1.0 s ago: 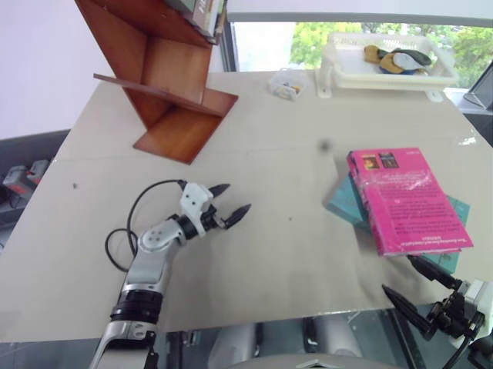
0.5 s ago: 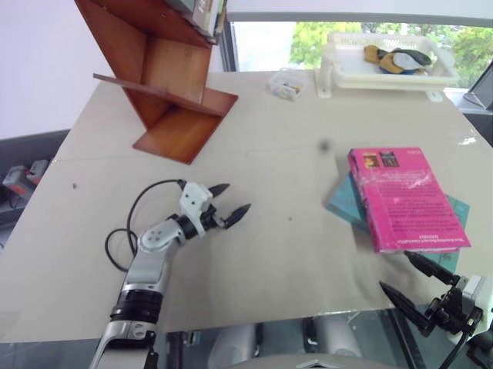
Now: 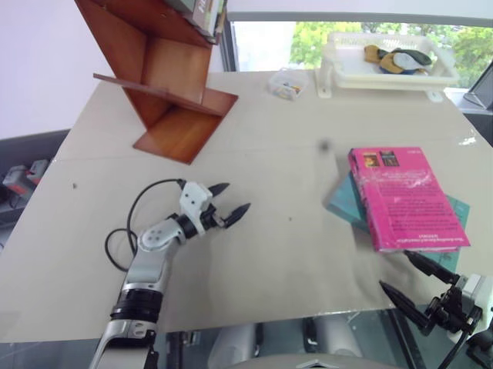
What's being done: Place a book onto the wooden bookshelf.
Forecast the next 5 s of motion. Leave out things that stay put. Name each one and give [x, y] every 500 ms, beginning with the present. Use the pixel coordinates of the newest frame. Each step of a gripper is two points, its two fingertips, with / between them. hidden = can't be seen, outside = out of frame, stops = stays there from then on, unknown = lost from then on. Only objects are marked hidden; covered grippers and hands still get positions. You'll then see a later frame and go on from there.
pink book: [404, 198] [403, 197] [402, 196] [398, 194] [391, 188] [371, 182] [341, 175] [325, 171] [334, 171] [325, 171] [317, 171]
teal book: [398, 214] [397, 214] [396, 213] [395, 213] [391, 213] [371, 207] [338, 196] [321, 191] [330, 191] [327, 191] [326, 191]
left gripper: [230, 184]/[251, 203] [224, 178]/[242, 201] [216, 170]/[230, 199] [208, 162]/[221, 193] [204, 165]/[217, 196] [203, 166]/[216, 196] [203, 166]/[216, 197] [204, 166]/[217, 197] [204, 167]/[217, 197] [200, 169]/[213, 200] [197, 171]/[210, 203]
right gripper: [379, 280]/[403, 251] [405, 265]/[428, 243] [438, 246]/[460, 233] [446, 230]/[468, 219] [438, 219]/[460, 210] [418, 221]/[442, 211] [387, 228]/[415, 216] [349, 244]/[370, 224] [389, 232]/[416, 214] [377, 189]/[405, 177] [353, 160]/[378, 151]

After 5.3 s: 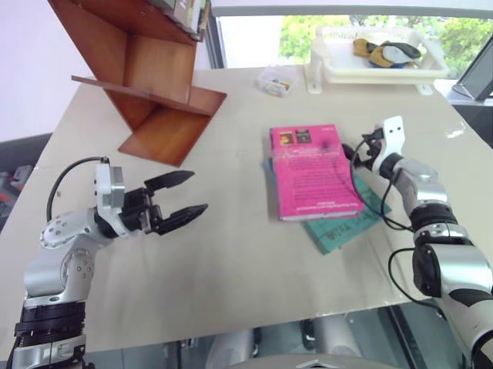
pink book: [313, 171] [298, 178] [303, 178] [302, 176] [305, 160] [307, 143] [301, 99] [236, 76] [167, 78] [155, 76] [148, 75]
left gripper: [195, 173]/[208, 205] [194, 173]/[208, 204] [219, 175]/[230, 201] [257, 183]/[259, 189] [267, 166]/[267, 174] [278, 148]/[276, 158] [273, 116]/[266, 107] [214, 89]/[209, 68] [149, 80]/[142, 54] [122, 74]/[108, 30] [110, 55]/[83, 0]
right gripper: [338, 142]/[361, 135] [324, 150]/[344, 138] [364, 165]/[391, 148] [403, 230]/[424, 196] [405, 232]/[426, 198] [407, 234]/[428, 201] [430, 220]/[441, 191] [457, 204]/[456, 175] [474, 204]/[459, 170] [479, 201]/[461, 167] [478, 206]/[461, 175]

